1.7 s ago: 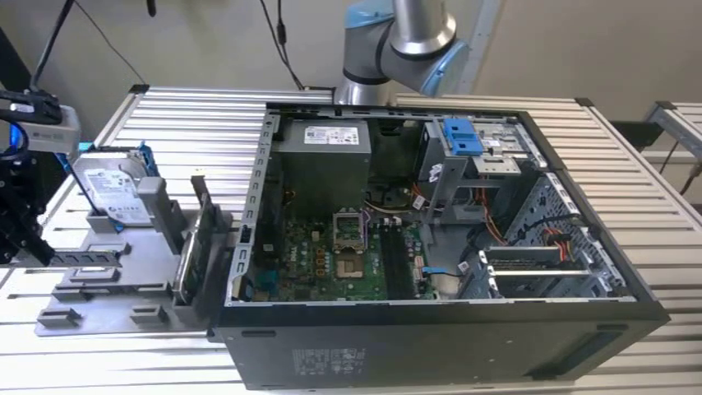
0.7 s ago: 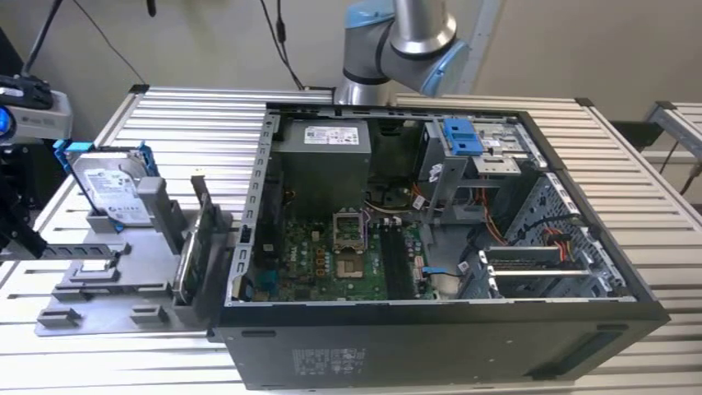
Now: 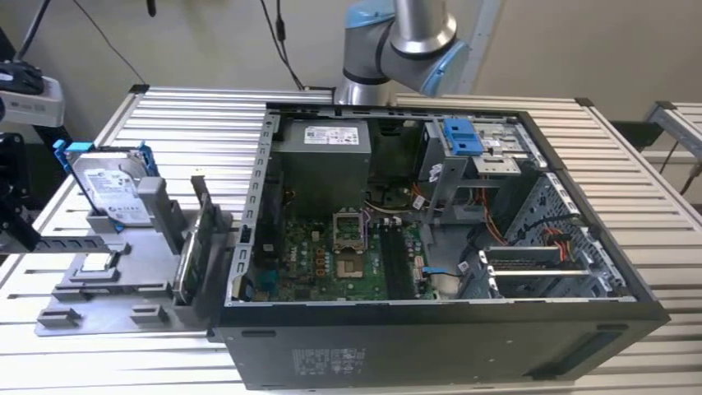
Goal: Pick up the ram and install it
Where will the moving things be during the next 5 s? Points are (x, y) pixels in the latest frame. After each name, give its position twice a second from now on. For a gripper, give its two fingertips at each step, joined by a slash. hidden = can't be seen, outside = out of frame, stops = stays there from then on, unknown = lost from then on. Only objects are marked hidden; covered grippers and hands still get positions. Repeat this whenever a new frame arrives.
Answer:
RAM stick: (37, 244) (33, 239) (29, 235) (24, 231) (20, 226) (15, 221) (10, 216) (4, 210) (1, 203) (0, 196) (0, 190)
gripper: (33, 247)/(31, 251) (28, 242)/(26, 246) (24, 238)/(22, 242) (20, 234)/(18, 237) (16, 229)/(13, 233) (10, 224)/(8, 227) (5, 218)/(2, 222) outside outside outside outside

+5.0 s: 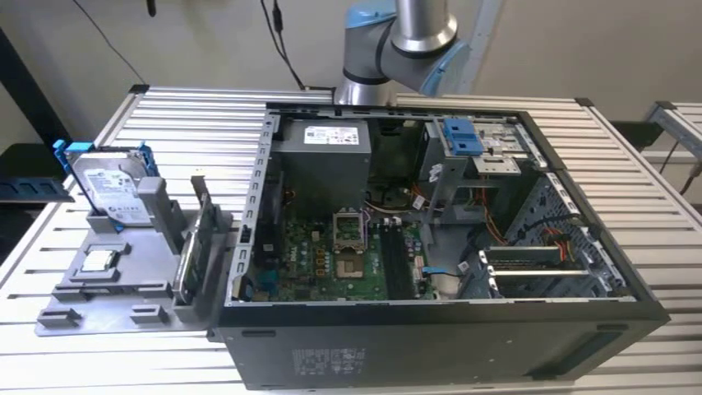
RAM stick: (0, 190) (0, 188) (0, 185) (0, 183) (1, 181) (7, 181) (13, 181) (20, 181) (30, 181) (42, 181) (53, 181)
gripper: outside outside outside outside outside outside (0, 184)/outside (12, 183)/(9, 187) (24, 183)/(21, 187) (36, 183)/(33, 187) (48, 183)/(45, 187)

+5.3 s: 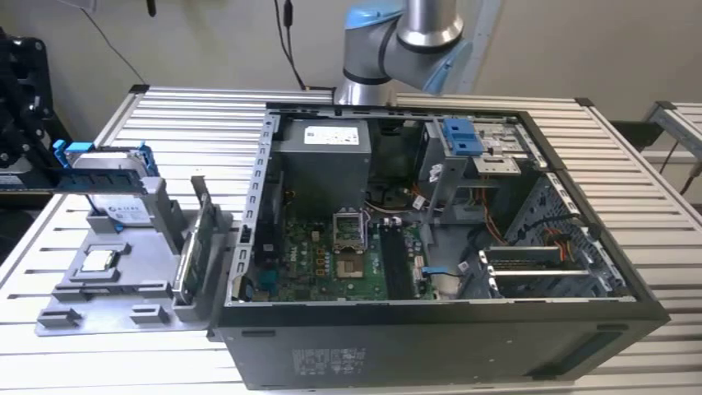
RAM stick: (59, 181) (70, 181) (81, 181) (93, 181) (105, 181) (117, 181) (129, 181) (142, 181) (155, 181) (168, 181) (181, 181)
gripper: (55, 183)/(52, 187) (66, 183)/(64, 187) (78, 183)/(76, 187) (90, 183)/(87, 187) (102, 183)/(100, 187) (114, 183)/(112, 187) (127, 183)/(125, 187) (140, 183)/(139, 186) (153, 183)/(152, 186) (166, 183)/(165, 186) (178, 183)/(177, 186)

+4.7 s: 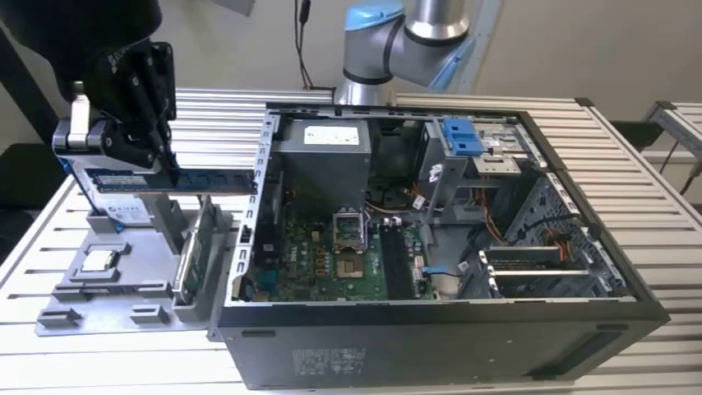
RAM stick: (173, 181) (186, 181) (199, 181) (209, 181) (217, 181) (230, 181) (243, 181) (256, 181) (269, 181) (282, 181) (296, 181)
gripper: (171, 183)/(170, 186) (184, 183)/(183, 186) (198, 183)/(197, 186) (211, 182)/(210, 186) (218, 182)/(217, 186) (229, 182)/(228, 186) (243, 182)/(242, 186) (256, 182)/(255, 185) (267, 182)/(266, 185) (278, 182)/(278, 185) (293, 182)/(292, 185)

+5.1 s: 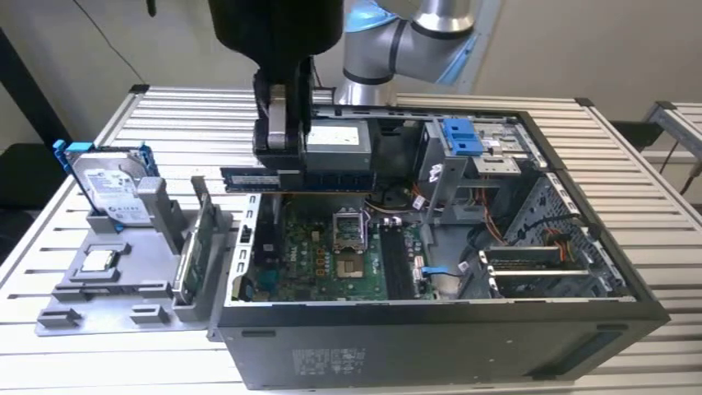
RAM stick: (298, 181) (315, 181) (332, 180) (349, 180) (365, 180) (384, 180) (401, 180) (418, 180) (433, 180) (446, 180) (449, 180)
gripper: (296, 182)/(296, 185) (312, 182)/(312, 185) (330, 182)/(330, 185) (342, 181)/(342, 185) (359, 181)/(359, 184) (379, 181)/(379, 184) (394, 181)/(395, 184) (410, 181)/(410, 184) (425, 181)/(426, 184) (439, 181)/(440, 184) (441, 180)/(442, 184)

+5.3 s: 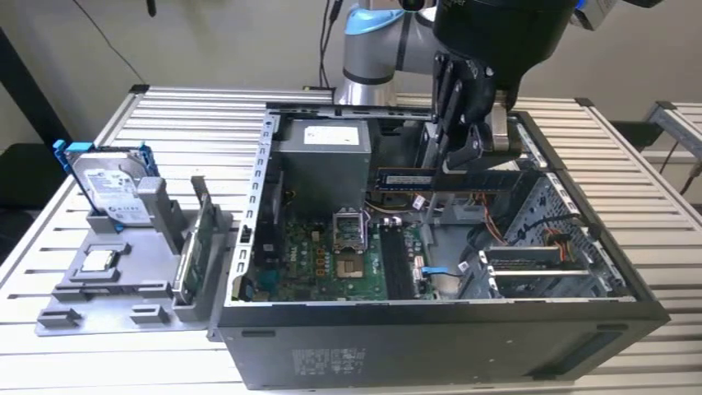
RAM stick: (449, 180) (447, 177) (446, 172) (444, 167) (442, 160) (440, 153) (436, 146) (433, 139) (431, 134) (429, 128) (427, 123)
gripper: (441, 181)/(442, 184) (440, 178)/(441, 181) (438, 173)/(439, 176) (436, 167)/(437, 170) (434, 160)/(435, 163) (431, 153)/(432, 156) (428, 147)/(429, 150) (425, 140)/(426, 143) (423, 133)/(423, 136) (420, 127)/(421, 130) (418, 122)/(419, 124)

